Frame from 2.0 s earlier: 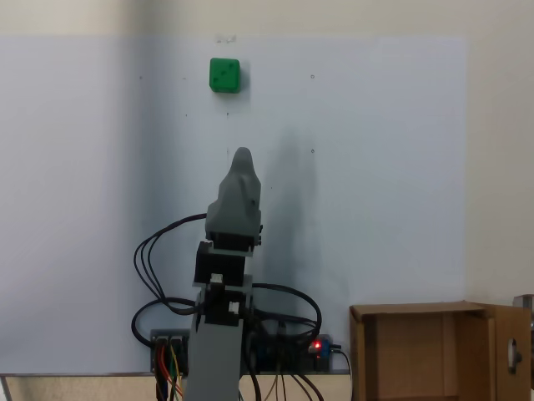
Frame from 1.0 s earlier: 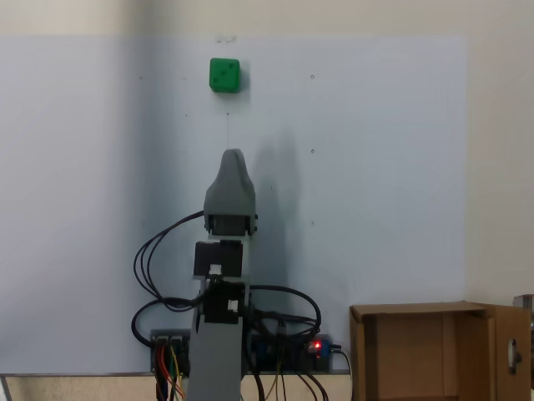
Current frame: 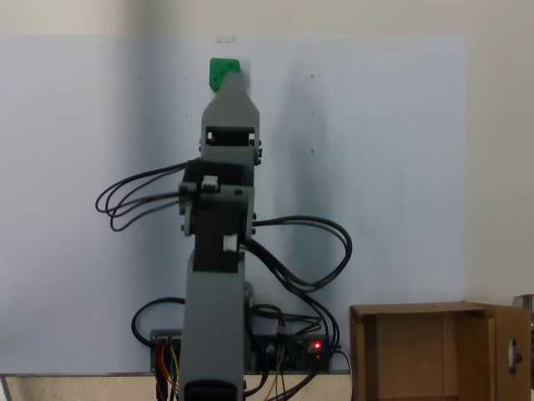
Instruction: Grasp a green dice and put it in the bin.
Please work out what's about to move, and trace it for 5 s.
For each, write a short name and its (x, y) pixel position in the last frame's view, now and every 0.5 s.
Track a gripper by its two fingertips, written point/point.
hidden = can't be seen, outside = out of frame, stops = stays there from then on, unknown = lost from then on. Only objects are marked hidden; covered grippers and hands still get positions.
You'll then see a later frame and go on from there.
grey robot gripper: (233, 74)/(232, 79) (235, 92)/(233, 100) (239, 78)/(235, 93) (234, 60)/(228, 91) (230, 36)/(222, 83) (229, 21)/(221, 79) (232, 24)/(224, 82) (220, 30)/(215, 87) (220, 32)/(215, 89) (225, 42)/(219, 96) (229, 43)/(222, 97)

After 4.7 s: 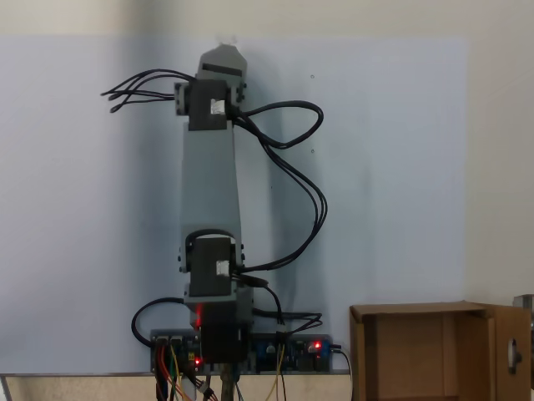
green dice: hidden hidden hidden hidden hidden hidden hidden hidden hidden (365, 199) (423, 317)
grey robot gripper: (227, 46)/(220, 99) (231, 42)/(223, 95) (235, 38)/(226, 91) (232, 37)/(224, 90) (230, 38)/(223, 90) (227, 47)/(222, 90) (227, 60)/(223, 90) (242, 60)/(236, 89) (305, 105)/(292, 132) (382, 184)/(359, 204) (454, 326)/(414, 326)

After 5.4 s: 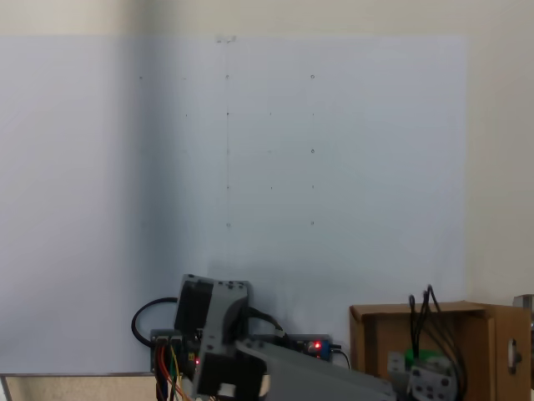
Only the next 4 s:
green dice: (425, 368) hidden hidden (413, 351) stops
grey robot gripper: (446, 377)/(409, 368) (480, 342)/(436, 343) (513, 308)/(463, 317) (424, 117)/(404, 139) (288, 42)/(286, 52) (253, 81)/(252, 87) (251, 121)/(250, 126) (249, 143)/(248, 147) (245, 150)/(244, 154)

